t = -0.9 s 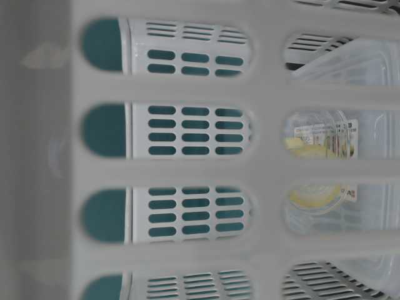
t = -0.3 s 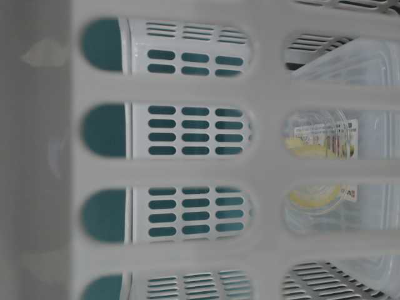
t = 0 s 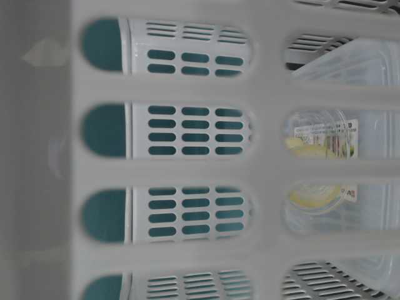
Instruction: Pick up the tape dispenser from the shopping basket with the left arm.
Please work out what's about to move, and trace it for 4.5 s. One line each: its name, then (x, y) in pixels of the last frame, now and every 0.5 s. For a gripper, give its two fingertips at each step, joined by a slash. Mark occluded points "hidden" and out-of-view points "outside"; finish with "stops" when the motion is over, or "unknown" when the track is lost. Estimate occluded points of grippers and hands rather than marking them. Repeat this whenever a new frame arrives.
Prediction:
clear tape dispenser with yellow tape: (315, 163) (315, 163) (315, 163) (213, 157) (109, 151) (89, 150) (90, 150) (93, 152) (95, 153) (97, 154)
black robot gripper: outside (216, 206)/(208, 186) (344, 198)/(333, 175) (223, 187)/(216, 171) (100, 176)/(96, 167) (76, 174)/(72, 166) (77, 174)/(73, 167) (80, 175)/(76, 168) (82, 176)/(79, 169) (84, 178)/(81, 170)

